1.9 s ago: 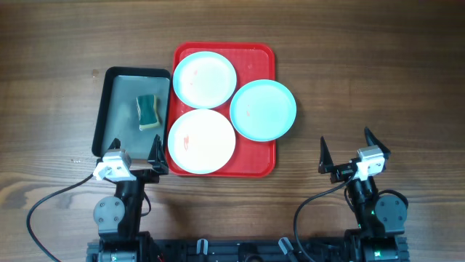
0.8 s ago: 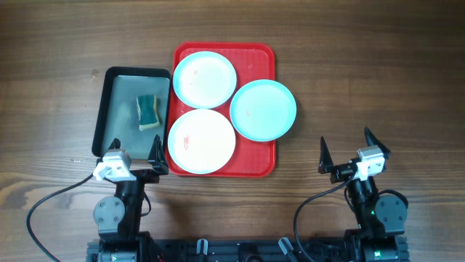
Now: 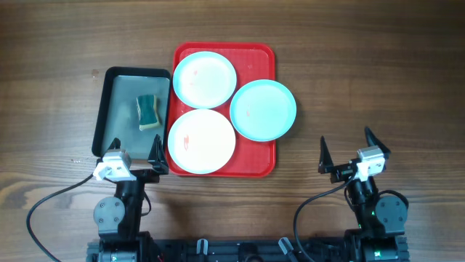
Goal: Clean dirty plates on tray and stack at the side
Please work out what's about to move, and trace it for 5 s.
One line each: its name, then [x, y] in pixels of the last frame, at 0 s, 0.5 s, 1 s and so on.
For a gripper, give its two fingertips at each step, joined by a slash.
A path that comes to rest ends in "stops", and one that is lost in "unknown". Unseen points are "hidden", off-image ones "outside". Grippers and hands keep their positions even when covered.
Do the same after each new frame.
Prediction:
robot's left gripper: [119, 139]/[156, 136] [130, 136]/[163, 136] [116, 125]/[151, 120] [123, 115]/[158, 101] [126, 109]/[144, 101] [122, 104]/[141, 96] [126, 106]/[143, 98] stops
robot's right gripper: [322, 137]/[363, 128] [306, 147]/[342, 128] [314, 130]/[351, 112] [308, 99]/[340, 99] [290, 101]/[307, 104] [253, 106]/[275, 106] [235, 125]/[249, 122] [231, 133]/[242, 132] [229, 139]/[237, 139] [233, 144]/[238, 144] [233, 142]/[235, 142]

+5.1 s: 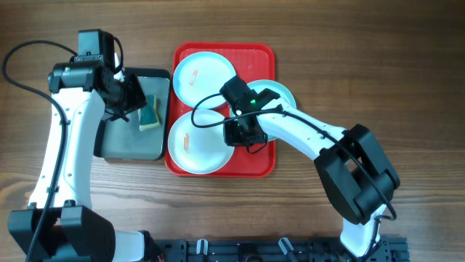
robot's left gripper: [129, 107]/[145, 100] [129, 107]/[145, 100] [128, 105]/[145, 97] [128, 104]/[145, 97] [130, 106]/[146, 98] [131, 106]/[147, 98] [128, 102]/[148, 94] [135, 107]/[154, 102] [138, 110]/[157, 106] [143, 114]/[155, 111] [149, 111]/[149, 111]

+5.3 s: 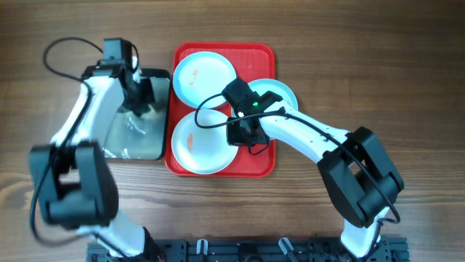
green and yellow sponge: [145, 103] [134, 79] stops
robot's left gripper: [143, 99]/[143, 99] [132, 80]/[132, 80] stops

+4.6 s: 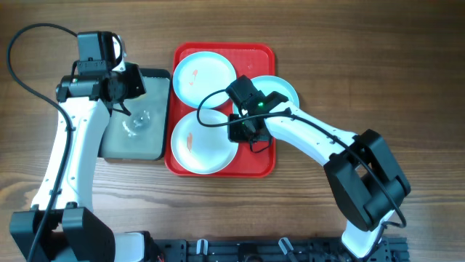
green and yellow sponge: [134, 80] [134, 80] [134, 80] [134, 80] [134, 81] [134, 82] [134, 82] [134, 82] [138, 85] [162, 101] [183, 122]
robot's left gripper: [132, 81]/[132, 81] [132, 81]/[132, 81] [132, 81]/[132, 81] [132, 81]/[132, 81] [133, 82]/[133, 82] [133, 83]/[133, 83] [133, 83]/[133, 83] [133, 83]/[133, 83] [139, 84]/[139, 84] [161, 105]/[161, 105] [192, 124]/[192, 124]

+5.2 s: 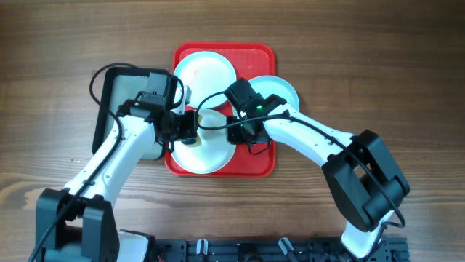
green and yellow sponge: [189, 130] [188, 130] [187, 131] [186, 132] [185, 136] [183, 139] [184, 138] [186, 136] [194, 139] [184, 135] [162, 124]
robot's left gripper: [193, 130]/[193, 130] [192, 130]/[192, 130] [192, 133]/[192, 133] [190, 132]/[190, 132] [186, 138]/[187, 138] [185, 141]/[185, 141] [189, 140]/[189, 140] [192, 140]/[192, 140] [201, 143]/[201, 143] [210, 141]/[210, 141] [153, 106]/[153, 105]

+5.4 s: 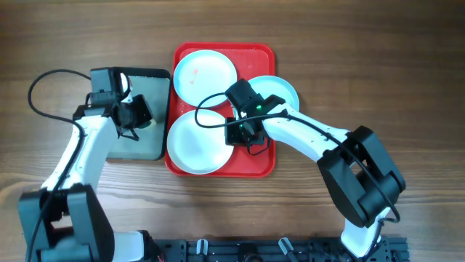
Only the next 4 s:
white plate: [201, 142] [201, 142] [201, 142] [201, 142] [200, 142] [200, 140] [206, 130] [213, 111] [220, 93]
robot's left gripper: [143, 114]/[143, 113] [138, 121]/[150, 116] [130, 125]/[159, 112] stops
robot's right gripper: [232, 141]/[233, 141] [232, 141]/[233, 141] [230, 141]/[234, 141] [229, 141]/[234, 142] [229, 145]/[231, 145] [235, 146]/[235, 146] [242, 124]/[243, 124] [254, 104]/[255, 104] [254, 94]/[254, 94]

